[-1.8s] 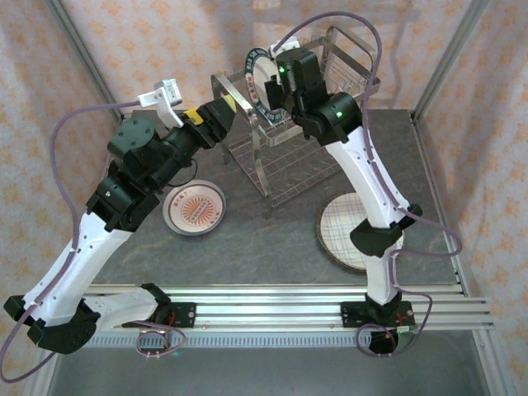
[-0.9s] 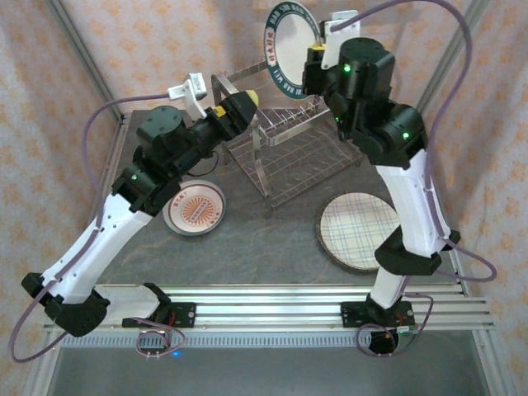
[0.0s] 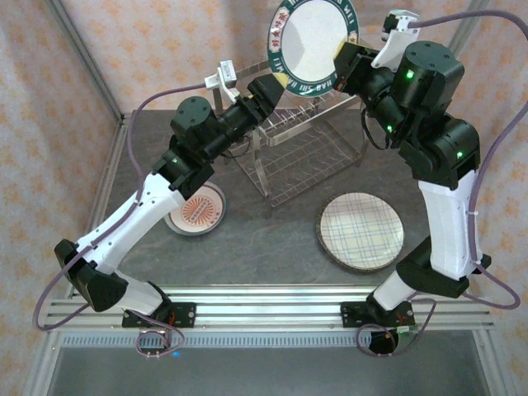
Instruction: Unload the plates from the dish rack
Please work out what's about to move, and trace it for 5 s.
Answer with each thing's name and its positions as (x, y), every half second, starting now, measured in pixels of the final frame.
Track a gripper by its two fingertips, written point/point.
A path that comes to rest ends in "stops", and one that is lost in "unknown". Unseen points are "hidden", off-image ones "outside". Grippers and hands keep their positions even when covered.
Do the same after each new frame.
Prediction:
white plate with green lettered rim: (314, 44) (298, 51) (296, 48) (272, 48) (205, 60) (177, 114) (179, 164) (187, 188) (192, 203) stops
robot's left gripper: (276, 90)/(284, 77) (283, 80)/(286, 73) (280, 69)/(280, 68) (268, 74)/(268, 73) (192, 82)/(191, 81) (169, 137)/(169, 136) (176, 184)/(177, 183) (186, 210)/(186, 209) (187, 217)/(187, 216) stops
robot's right gripper: (343, 46)/(344, 46) (329, 54)/(330, 54) (328, 52)/(329, 52) (311, 54)/(333, 57) (275, 99)/(296, 80) (262, 116)/(281, 90) (259, 140)/(275, 114) (259, 149)/(274, 124) stops

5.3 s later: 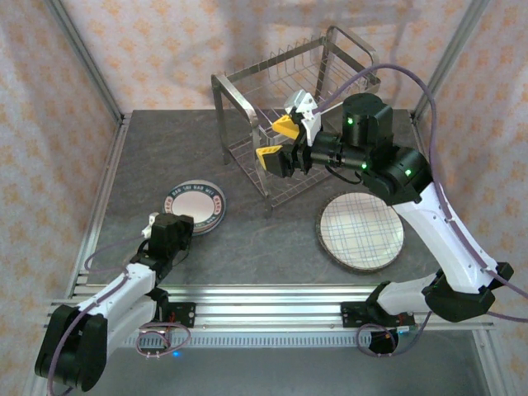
robot's left gripper: (189, 219)/(189, 218) (191, 220)/(191, 219) (191, 221)/(192, 217) (191, 222)/(193, 215) (194, 225)/(196, 215) (194, 228)/(197, 218) (193, 231)/(196, 220) (193, 232)/(196, 222) (192, 234)/(196, 223) (190, 237)/(197, 217) (185, 235)/(196, 208)
robot's right gripper: (258, 152)/(273, 128) (258, 152)/(273, 129) (258, 152)/(273, 129) (258, 152)/(272, 129) (258, 152)/(272, 129) (258, 152)/(272, 129) (258, 152)/(272, 129) (258, 152)/(272, 129) (258, 152)/(272, 129) (258, 150)/(273, 128) (277, 136)/(299, 117)

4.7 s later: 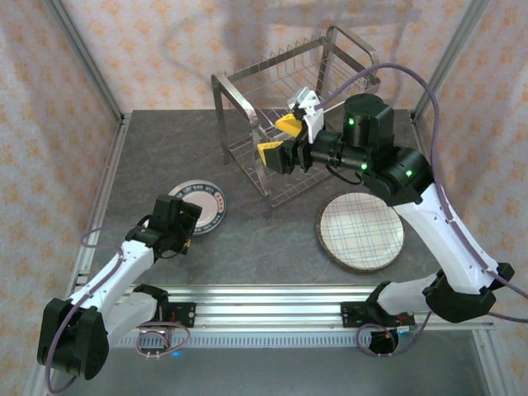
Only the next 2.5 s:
robot's left gripper: (188, 239)/(197, 213) (182, 224)/(195, 197) (157, 192)/(179, 168) (138, 204)/(169, 196) (150, 188)/(178, 183) (151, 188)/(179, 183)
robot's right gripper: (260, 147)/(276, 126) (303, 124)/(333, 111) (381, 160)/(419, 173) (368, 204)/(399, 213) (362, 187)/(390, 195) (358, 180)/(386, 187)

